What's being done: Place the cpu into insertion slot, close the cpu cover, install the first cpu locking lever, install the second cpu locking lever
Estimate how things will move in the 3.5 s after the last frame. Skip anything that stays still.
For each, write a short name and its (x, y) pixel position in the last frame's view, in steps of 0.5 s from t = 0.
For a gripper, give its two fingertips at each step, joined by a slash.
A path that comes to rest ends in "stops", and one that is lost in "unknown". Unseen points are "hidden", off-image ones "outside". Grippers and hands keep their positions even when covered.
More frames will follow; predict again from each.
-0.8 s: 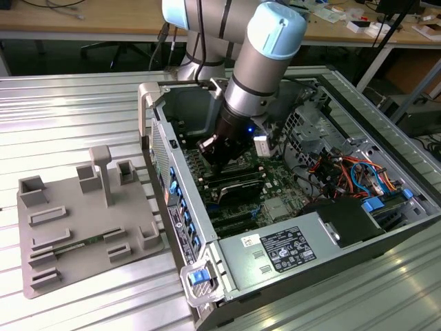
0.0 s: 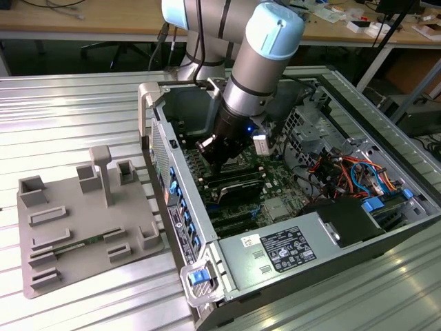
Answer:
gripper: (214, 170)/(214, 170) (213, 169)/(213, 170) (213, 169)/(213, 169) (213, 170)/(213, 170) (217, 168)/(216, 168) (226, 165)/(226, 165) (229, 160)/(229, 160) (230, 159)/(230, 159)

